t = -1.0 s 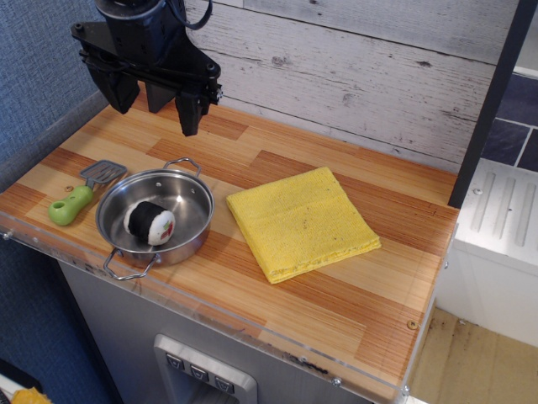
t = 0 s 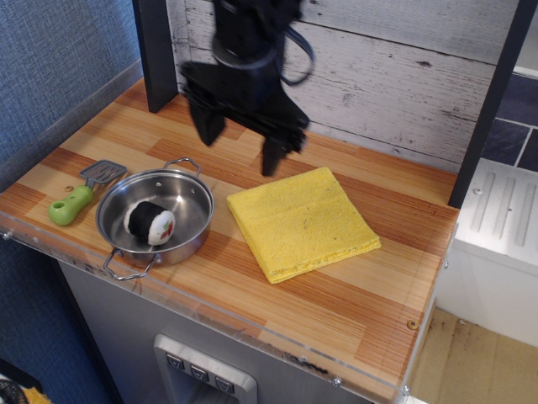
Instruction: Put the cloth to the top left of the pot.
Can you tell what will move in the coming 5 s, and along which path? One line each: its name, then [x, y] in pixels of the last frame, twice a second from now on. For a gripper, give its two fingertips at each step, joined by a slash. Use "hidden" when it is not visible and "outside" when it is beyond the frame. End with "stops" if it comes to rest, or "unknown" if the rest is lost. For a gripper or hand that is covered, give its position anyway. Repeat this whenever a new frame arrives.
yellow cloth: [302, 223] [302, 223] [302, 223] [296, 217] [278, 199] [254, 171] [210, 141] [185, 135] [180, 134] stops
black robot gripper: [208, 144]/[267, 175] [245, 173]/[299, 203] [266, 198]/[312, 229] [261, 195]/[306, 224] [242, 181]/[287, 206] [220, 155]/[263, 175] [177, 129]/[219, 145] [153, 125]/[195, 140] [150, 114]/[194, 128] [133, 86]/[182, 101] [130, 82]/[179, 97]

